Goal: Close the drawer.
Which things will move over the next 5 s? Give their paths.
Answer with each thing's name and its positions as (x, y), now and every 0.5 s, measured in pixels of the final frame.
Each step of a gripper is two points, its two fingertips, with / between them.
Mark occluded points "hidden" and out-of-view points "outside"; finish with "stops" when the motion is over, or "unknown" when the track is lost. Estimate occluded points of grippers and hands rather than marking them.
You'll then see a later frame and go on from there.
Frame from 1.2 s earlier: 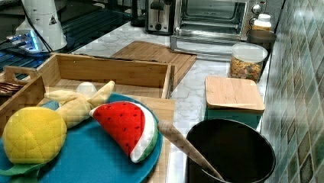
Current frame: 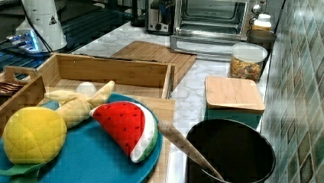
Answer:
wooden drawer with black handle: (107, 81) (107, 81) (107, 81) (107, 81) (107, 81) (107, 81) (105, 85) (100, 97) (95, 108) hidden hidden
black robot gripper: (167, 5)/(169, 3) (147, 38)/(150, 35) (141, 44)/(143, 41) (134, 49)/(136, 46) (128, 55)/(130, 52) (122, 61)/(124, 58) (118, 69)/(120, 66) (115, 80)/(117, 77) (112, 91)/(114, 88) (108, 94)/(110, 90) (104, 96)/(107, 93)

